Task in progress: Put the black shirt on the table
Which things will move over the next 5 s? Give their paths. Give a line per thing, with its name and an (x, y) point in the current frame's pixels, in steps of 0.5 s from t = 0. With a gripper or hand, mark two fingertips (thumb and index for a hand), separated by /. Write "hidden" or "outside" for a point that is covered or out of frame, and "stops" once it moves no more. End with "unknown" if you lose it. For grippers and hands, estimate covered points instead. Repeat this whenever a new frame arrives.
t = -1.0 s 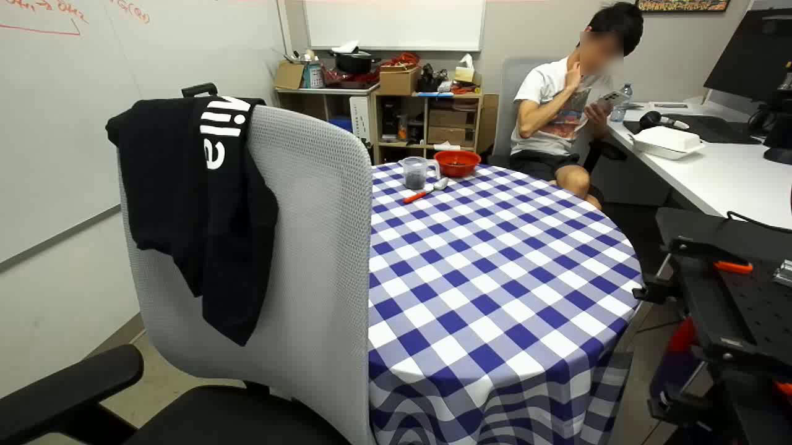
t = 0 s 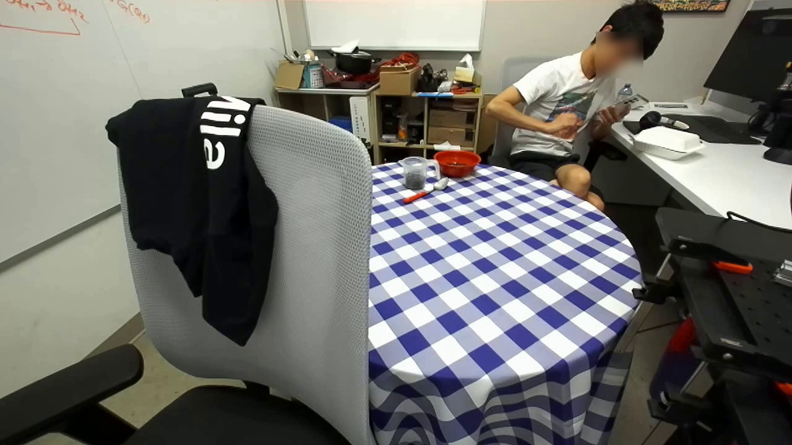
white takeout box: (668, 142) (668, 142) (668, 142) (668, 142) (668, 142) (668, 142) (668, 142) (669, 142) (671, 139) (674, 136) (684, 135)
smartphone: (622, 106) (614, 120) (601, 145) (603, 148) (599, 126) (617, 111) (641, 113) (645, 118) stops
hand on the left: (575, 117)/(582, 122) (520, 158)/(516, 168) (519, 157)/(514, 168) (514, 156)/(510, 167) (523, 157)/(520, 167) (595, 111)/(603, 109) (610, 75)/(617, 72) (628, 81)/(633, 78) (654, 90)/(653, 84) (680, 100)/(673, 91) (713, 109)/(710, 100)
hand on the right: (611, 109)/(625, 110) (602, 123)/(618, 123) (589, 146)/(604, 150) (592, 147)/(606, 152) (590, 127)/(605, 130) (609, 113)/(627, 112) (627, 112)/(642, 116) (633, 116)/(651, 121) stops
gripper: outside outside outside outside (344, 10)/outside (350, 62)/(294, 42) (316, 56)/(255, 15) (284, 91)/(223, 52) (280, 113)/(219, 79) (280, 112)/(219, 79) (271, 116)/(211, 84)

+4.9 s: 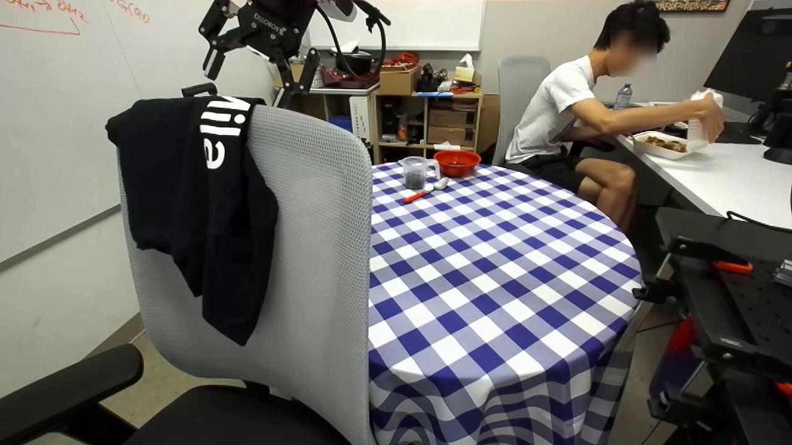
black shirt with white lettering: (200, 198) (194, 198) (193, 199) (198, 182) (221, 122) (266, 86) (316, 84) (336, 92) (396, 171) (428, 213) (428, 214)
white takeout box: (681, 133) (703, 143) (705, 151) stops
eating utensil: (646, 140) hidden hidden (643, 142) (642, 133) (655, 129) (656, 129) (655, 127) (645, 100) (642, 93) (648, 109)
hand on the left: (708, 104)/(703, 94) (740, 138)/(750, 134) (699, 145)/(708, 140) (637, 142)/(648, 146) (640, 124)/(645, 129) (654, 116)/(660, 120) (656, 116)/(663, 119) (657, 115)/(664, 117) (649, 100)/(656, 99) (645, 98)/(652, 95) (645, 111)/(653, 109)
gripper: (273, 116)/(214, 84) (257, 119)/(215, 97) (236, 105)/(229, 101) (241, 64)/(238, 62) outside outside outside outside outside outside outside

